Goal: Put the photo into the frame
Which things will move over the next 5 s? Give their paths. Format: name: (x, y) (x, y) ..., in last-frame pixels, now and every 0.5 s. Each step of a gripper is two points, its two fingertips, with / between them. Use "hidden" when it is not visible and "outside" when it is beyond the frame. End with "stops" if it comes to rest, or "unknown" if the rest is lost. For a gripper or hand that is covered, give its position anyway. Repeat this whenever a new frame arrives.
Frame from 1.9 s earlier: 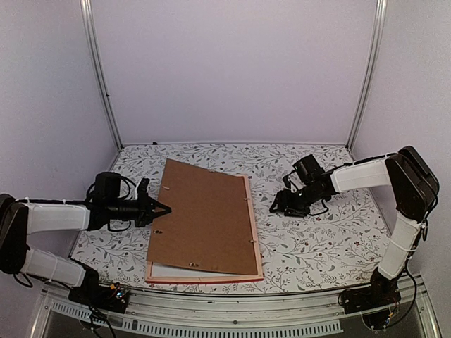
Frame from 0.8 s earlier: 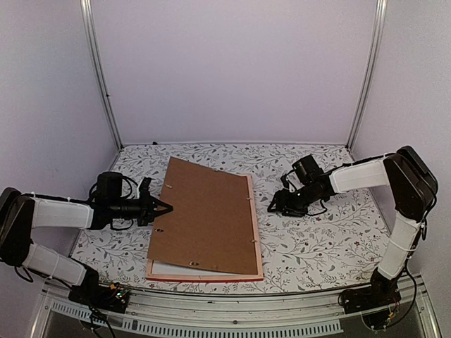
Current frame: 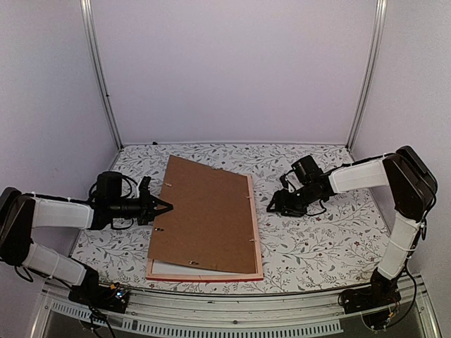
robot's left gripper: (172, 209)/(172, 208) (173, 210)/(173, 210) (168, 222)/(174, 213) (168, 226)/(177, 216) (167, 225)/(176, 216) (169, 218)/(172, 215) (171, 205)/(171, 204) (167, 196)/(167, 195) (172, 199)/(172, 199) (174, 208)/(174, 207) (174, 210)/(174, 210)
robot's right gripper: (267, 211)/(281, 214) (265, 211)/(279, 214) (265, 211)/(278, 214) (263, 210)/(277, 214) (261, 210)/(275, 214) (256, 216)/(271, 218) (257, 215)/(272, 217) (261, 214)/(277, 216) (266, 208)/(282, 210) (265, 209)/(281, 211) (251, 200)/(267, 201)

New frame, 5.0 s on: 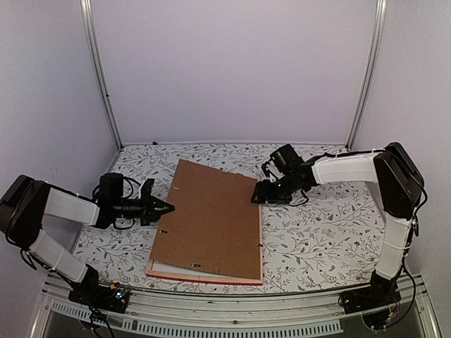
robot's left gripper: (174, 210)/(174, 210) (173, 211)/(173, 211) (173, 211)/(173, 211) (173, 212)/(173, 211) (173, 212)/(173, 212) (173, 212)/(173, 212) (173, 213)/(173, 212) (172, 215)/(172, 214) (172, 216)/(172, 216) (171, 217)/(171, 216) (167, 217)/(167, 216)
robot's right gripper: (252, 201)/(268, 202) (244, 198)/(259, 197) (244, 200)/(258, 199) (243, 202)/(257, 202) (237, 213)/(252, 211) (247, 221)/(263, 220) (242, 242)/(258, 239) (239, 248)/(256, 244) (238, 252)/(255, 248) (239, 254)/(258, 249) (246, 231)/(265, 230)

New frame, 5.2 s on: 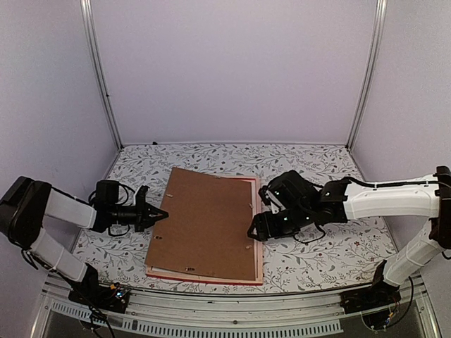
brown backing board: (205, 223) (207, 222) (210, 221) (213, 221) (215, 221) (212, 221) (207, 224) (206, 225) (206, 225) (213, 226) (218, 227)
robot's left gripper: (167, 217)/(167, 216) (169, 216)/(169, 216) (172, 215)/(172, 215) (175, 224)/(178, 220) (178, 220)/(188, 214) (172, 221)/(188, 216) (163, 222)/(182, 217) (155, 216)/(177, 211) (159, 221)/(179, 216) (166, 223)/(184, 217) (162, 209)/(185, 206)
robot's right gripper: (249, 234)/(267, 232) (260, 224)/(278, 225) (250, 223)/(267, 225) (248, 223)/(265, 225) (249, 223)/(267, 225) (250, 222)/(267, 223) (250, 222)/(267, 223) (250, 222)/(267, 223) (249, 222)/(267, 224) (260, 210)/(277, 213) (260, 198)/(276, 200)

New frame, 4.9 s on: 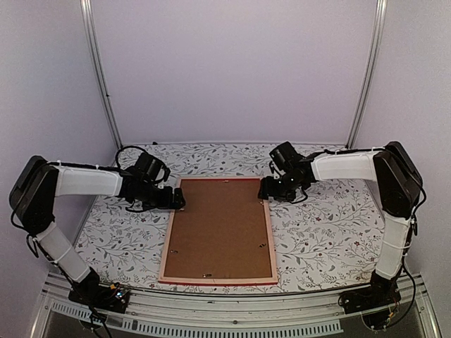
robot's left gripper: (162, 207)/(185, 204) (162, 209)/(186, 207) (163, 210)/(186, 208) (163, 211)/(186, 209) (163, 211)/(186, 209) (162, 211)/(186, 209) (158, 210)/(182, 209) (155, 215)/(180, 214) stops
robot's right gripper: (259, 196)/(276, 198) (260, 203)/(275, 202) (261, 203)/(273, 202) (262, 202)/(270, 202) (262, 202)/(268, 201) (258, 202)/(273, 200) (256, 230)/(275, 225) (259, 244)/(278, 239) (260, 244)/(276, 241) (264, 246)/(277, 244) (266, 244)/(276, 243)

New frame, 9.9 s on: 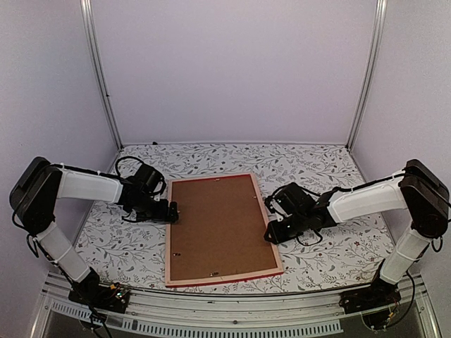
robot's left gripper: (154, 219)/(178, 218) (154, 219)/(178, 218) (153, 213)/(177, 211) (154, 215)/(178, 213) (160, 216)/(183, 215) (163, 212)/(185, 211) (169, 211)/(184, 210) (174, 211)/(184, 210) (174, 211)/(183, 209) (172, 211)/(184, 207) (170, 211)/(181, 207)
robot's right gripper: (266, 238)/(273, 236) (266, 237)/(279, 233) (258, 219)/(269, 218) (264, 215)/(269, 215) (270, 218)/(275, 218) (270, 218)/(275, 218) (270, 218)/(275, 219) (271, 220)/(276, 220) (271, 221)/(276, 221) (270, 224)/(274, 224) (270, 224)/(274, 225)

